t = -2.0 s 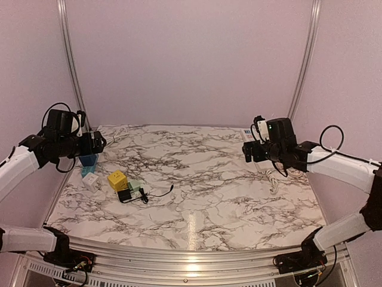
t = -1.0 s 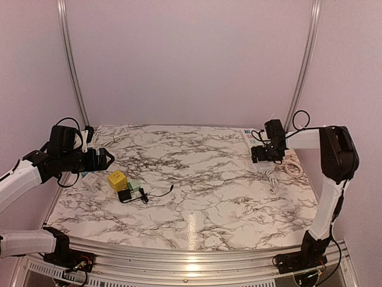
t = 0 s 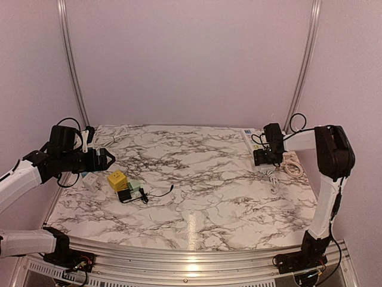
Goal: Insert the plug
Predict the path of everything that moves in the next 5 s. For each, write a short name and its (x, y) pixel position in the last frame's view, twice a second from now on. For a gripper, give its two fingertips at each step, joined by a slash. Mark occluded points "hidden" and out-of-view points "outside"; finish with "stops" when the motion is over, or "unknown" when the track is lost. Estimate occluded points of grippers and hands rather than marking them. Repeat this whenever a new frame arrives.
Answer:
white power strip: (257, 150) (254, 152) (230, 159) (213, 168) (200, 177) (199, 177) (199, 177) (199, 177) (194, 179) stops
robot's left gripper: (96, 162)/(114, 159) (96, 162)/(114, 159) (96, 162)/(115, 159) (96, 162)/(115, 159) (96, 162)/(115, 160) (96, 162)/(115, 159) (95, 162)/(114, 160) (95, 162)/(114, 160) (94, 167)/(114, 165) (91, 168)/(112, 167) (74, 172)/(98, 170)
robot's right gripper: (256, 161)/(272, 160) (253, 163)/(268, 162) (230, 173)/(245, 168) (217, 184)/(233, 179) (200, 194)/(221, 187) (196, 196)/(216, 188) (204, 196)/(225, 187) (207, 213)/(225, 203) (187, 217)/(202, 206) (195, 190)/(213, 176) (203, 189)/(222, 176)

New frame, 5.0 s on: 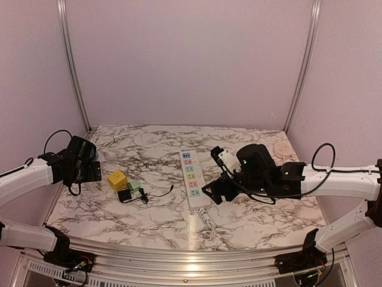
white cube plug adapter: (91, 182) (91, 182) (91, 182) (91, 182) (91, 182) (90, 179) (85, 183) (78, 191) stops
yellow cube adapter: (118, 180) (118, 180) (118, 180) (118, 180) (118, 180) (118, 180) (121, 178) (125, 175) stops
robot's left gripper: (74, 174)/(97, 172) (77, 181)/(99, 176) (80, 184)/(101, 177) (82, 185)/(101, 178) (84, 183)/(100, 177) (84, 181)/(100, 175) (82, 171)/(97, 162) (104, 160)/(110, 156) (81, 171)/(100, 161) (71, 188)/(90, 175) (65, 192)/(84, 179)
robot's right gripper: (203, 189)/(222, 176) (203, 190)/(222, 177) (203, 191)/(221, 178) (203, 192)/(221, 180) (203, 193)/(220, 180) (202, 195)/(220, 182) (201, 196)/(218, 183) (188, 192)/(200, 173) (179, 188)/(189, 166) (184, 197)/(194, 175) (187, 198)/(197, 176)

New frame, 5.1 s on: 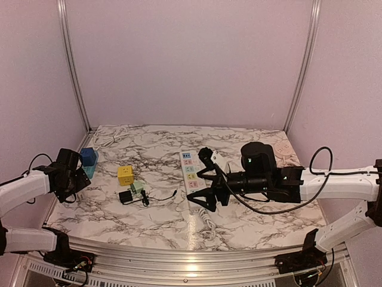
white cube plug adapter: (78, 191) (78, 191) (80, 186) (89, 172) (113, 166) (134, 168) (147, 173) (150, 177) (151, 180) (157, 172) (173, 157)
robot's left gripper: (65, 193)/(84, 181) (70, 193)/(85, 183) (75, 189)/(86, 182) (83, 174)/(95, 169) (105, 166)/(118, 167) (131, 168)/(145, 177) (137, 171)/(151, 183) (141, 175)/(155, 189) (143, 177)/(157, 191) (139, 174)/(158, 192) (123, 166)/(150, 185)
robot's right gripper: (188, 198)/(198, 176) (189, 198)/(199, 176) (189, 200)/(200, 178) (185, 191)/(195, 171) (181, 171)/(192, 155) (171, 176)/(180, 163) (165, 181)/(172, 172) (156, 176)/(164, 166) (151, 183)/(158, 174) (150, 182)/(154, 177) (178, 153)/(182, 148)

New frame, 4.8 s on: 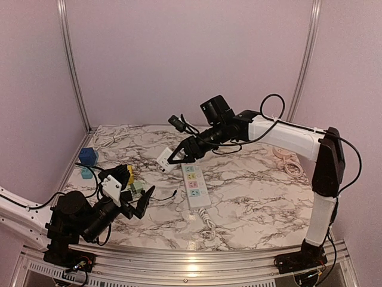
white power strip: (194, 179) (194, 179) (194, 179) (194, 179) (194, 179) (194, 180) (197, 187) (201, 197) (202, 200) stops
white cube plug adapter: (168, 160) (182, 150) (186, 154) (191, 157) (191, 160) (192, 162) (195, 169) (197, 177) (198, 180) stops
robot's left gripper: (127, 167)/(154, 188) (117, 170)/(144, 185) (111, 172)/(137, 185) (114, 176)/(139, 189) (116, 178)/(142, 191) stops
robot's right gripper: (169, 161)/(173, 158) (184, 156)/(186, 147) (194, 168)/(194, 157) (196, 163)/(194, 152) (193, 165)/(191, 154) (196, 169)/(193, 159) (197, 173)/(194, 163) (201, 185)/(198, 176) (201, 186)/(198, 176) stops

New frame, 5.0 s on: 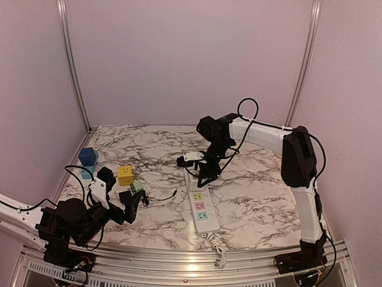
white power strip: (200, 200) (192, 200) (189, 200) (187, 200) stops
white cube plug adapter: (196, 180) (188, 181) (185, 181) stops
robot's left gripper: (116, 180)/(141, 193) (107, 178)/(134, 187) (102, 177)/(128, 185) (113, 177)/(141, 189) (107, 177)/(131, 184) (111, 184)/(135, 191) (115, 186)/(141, 194) (134, 166)/(157, 165) (168, 171)/(182, 167) (170, 175)/(181, 171) (171, 178)/(179, 175)
robot's right gripper: (200, 188)/(197, 178) (191, 191)/(189, 181) (189, 194)/(187, 183) (187, 194)/(186, 183) (186, 192)/(185, 181) (189, 194)/(190, 180) (190, 185)/(191, 170) (194, 164)/(202, 155) (192, 171)/(199, 171) (188, 172)/(194, 172) (187, 172)/(192, 173)

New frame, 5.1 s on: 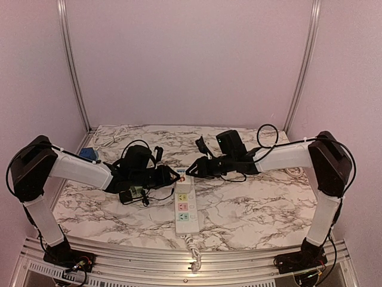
robot's left gripper: (172, 179)/(178, 177) (173, 177)/(176, 176) (173, 177)/(175, 176) (173, 177)/(175, 176) (173, 176)/(175, 175) (173, 177)/(176, 177) (168, 169)/(174, 168) (138, 166)/(156, 161) (127, 181)/(147, 176) (130, 184)/(150, 179) (132, 186)/(150, 182)
robot's right gripper: (186, 173)/(191, 173) (183, 175)/(188, 175) (184, 178)/(188, 177) (184, 178)/(188, 177) (183, 177)/(188, 176) (183, 178)/(188, 176) (182, 175)/(189, 173) (189, 160)/(198, 156) (200, 145)/(211, 139) (203, 153)/(214, 147) (205, 151)/(216, 145)

